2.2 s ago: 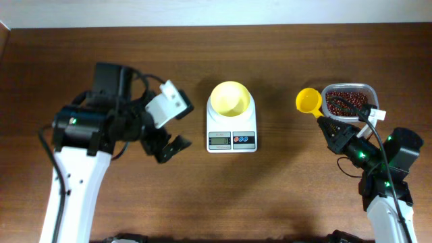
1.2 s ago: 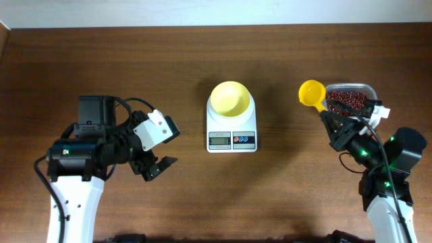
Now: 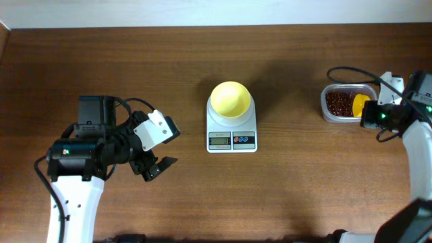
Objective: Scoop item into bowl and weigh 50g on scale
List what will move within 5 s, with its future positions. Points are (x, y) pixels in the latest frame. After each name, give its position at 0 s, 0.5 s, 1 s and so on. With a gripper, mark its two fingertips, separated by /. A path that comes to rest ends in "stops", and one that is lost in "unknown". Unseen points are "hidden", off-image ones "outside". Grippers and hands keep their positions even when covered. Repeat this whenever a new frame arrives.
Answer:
yellow measuring scoop: (367, 107) (360, 108) (354, 109) (351, 109) (353, 109) (358, 109) (364, 107) (359, 103) (340, 97) (310, 97) (279, 99)
robot's right gripper: (367, 112)/(367, 112) (361, 112)/(361, 112) (348, 113)/(348, 113) (353, 115)/(353, 115) (353, 115)/(353, 115) (363, 114)/(363, 114) (371, 113)/(371, 113) (370, 109)/(370, 110) (361, 105)/(361, 105) (313, 102)/(313, 102) (291, 106)/(291, 106)

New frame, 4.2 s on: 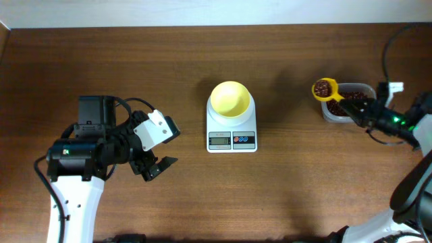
yellow measuring scoop: (333, 95) (295, 98) (273, 100) (261, 92) (252, 85) (252, 85) (249, 87) (247, 89) stops
robot's right gripper: (341, 102)/(341, 102) (300, 104)/(300, 104) (285, 105)/(285, 105) (264, 97)/(264, 97) (261, 92)/(261, 92) (262, 91)/(262, 91) (253, 95)/(253, 95) (255, 97)/(255, 97) (257, 97)/(257, 97) (252, 97)/(252, 97) (257, 99)/(257, 98)

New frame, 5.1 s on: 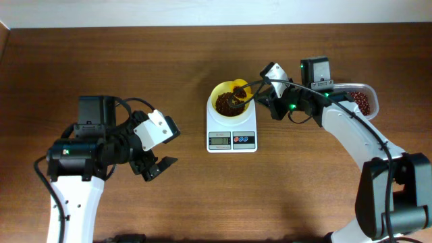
yellow measuring scoop: (248, 92) (250, 90) (250, 88) (261, 86) (316, 87) (372, 88) (362, 94) (353, 101) (341, 104) (325, 99) (309, 95)
robot's right gripper: (257, 99)/(257, 99) (258, 97)/(258, 97) (258, 97)/(258, 97) (255, 95)/(256, 95) (257, 87)/(257, 86) (372, 98)/(372, 98) (342, 112)/(343, 112) (366, 110)/(366, 110) (338, 110)/(338, 110) (354, 110)/(354, 110) (356, 105)/(356, 105)

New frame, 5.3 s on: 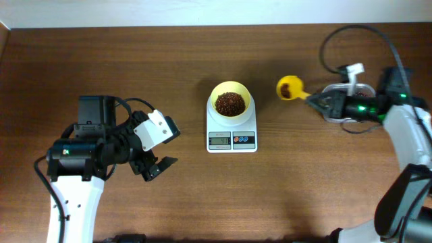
yellow measuring scoop: (299, 92) (255, 90) (249, 85) (247, 85) (244, 90) stops
robot's right gripper: (307, 99)/(307, 99) (255, 97)/(255, 97) (258, 91)/(258, 91) (253, 94)/(253, 94) (250, 97)/(250, 97) (251, 98)/(252, 98) (255, 98)/(255, 98) (255, 101)/(255, 101) (254, 98)/(254, 98) (251, 101)/(251, 100) (250, 99)/(250, 99)

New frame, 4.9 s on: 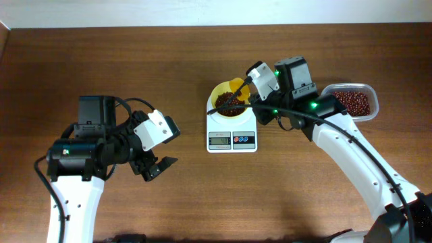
yellow measuring scoop: (246, 93) (244, 90) (240, 92) (246, 86) (281, 55) (252, 77) (235, 96) (231, 102) (240, 97) (239, 98) (237, 100)
robot's right gripper: (250, 100)/(250, 100) (247, 97)/(248, 97) (245, 98)/(245, 98) (246, 95)/(246, 95) (283, 60)/(283, 60) (247, 88)/(248, 88) (242, 105)/(242, 105) (235, 111)/(235, 111) (246, 98)/(247, 98) (246, 102)/(246, 102) (240, 107)/(240, 107)

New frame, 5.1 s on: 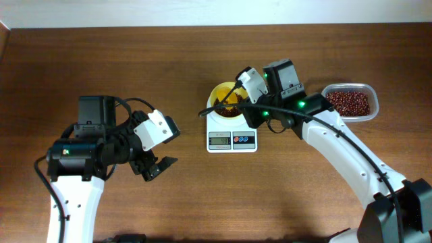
yellow measuring scoop: (237, 100) (241, 97) (241, 97) (252, 89) (277, 81) (342, 84) (390, 94) (380, 113) (366, 134) (345, 158) (329, 176)
robot's right gripper: (239, 107)/(239, 107) (243, 105)/(243, 105) (245, 102)/(245, 102) (241, 104)/(241, 103) (276, 86)/(276, 86) (360, 96)/(360, 96) (392, 94)/(392, 94) (391, 84)/(391, 84) (332, 160)/(332, 160) (317, 165)/(339, 178) (349, 141)/(381, 158)

